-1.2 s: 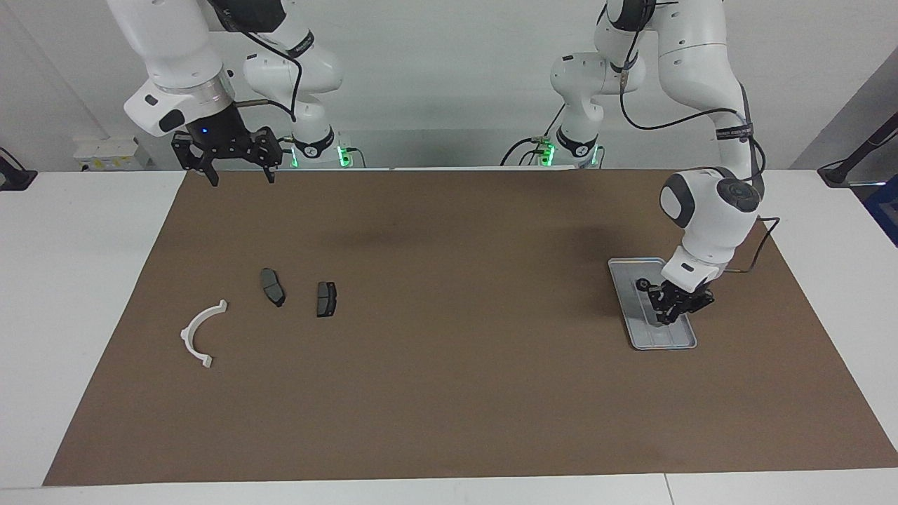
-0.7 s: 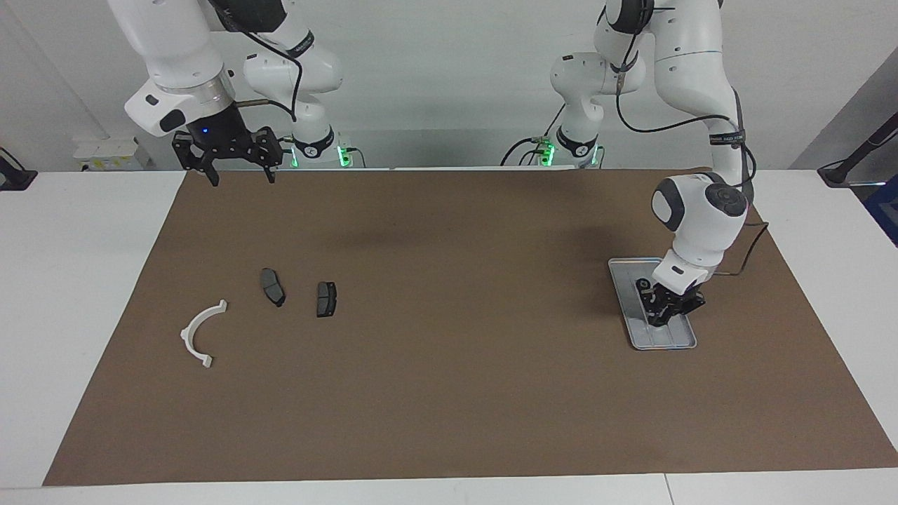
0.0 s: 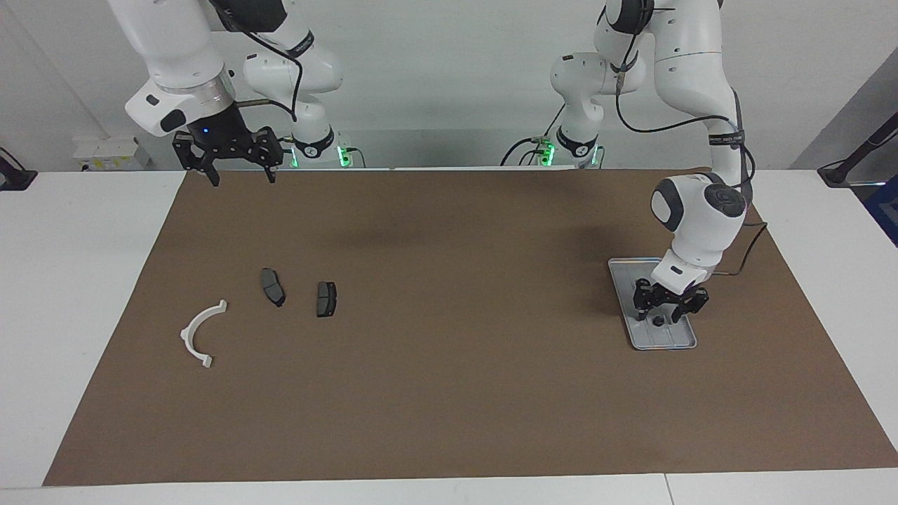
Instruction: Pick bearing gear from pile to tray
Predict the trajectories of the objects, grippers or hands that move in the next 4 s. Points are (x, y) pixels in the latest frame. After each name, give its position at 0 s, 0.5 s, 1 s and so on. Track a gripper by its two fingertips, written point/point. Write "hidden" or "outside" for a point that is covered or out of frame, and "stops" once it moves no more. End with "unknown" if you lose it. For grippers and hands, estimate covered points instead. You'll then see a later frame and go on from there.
robot's left gripper: (645, 318)/(673, 320) (662, 318)/(700, 319) (691, 273)/(734, 269) (690, 199)/(734, 196) (676, 201)/(720, 200) (677, 192)/(722, 192) (664, 192)/(710, 193) stops

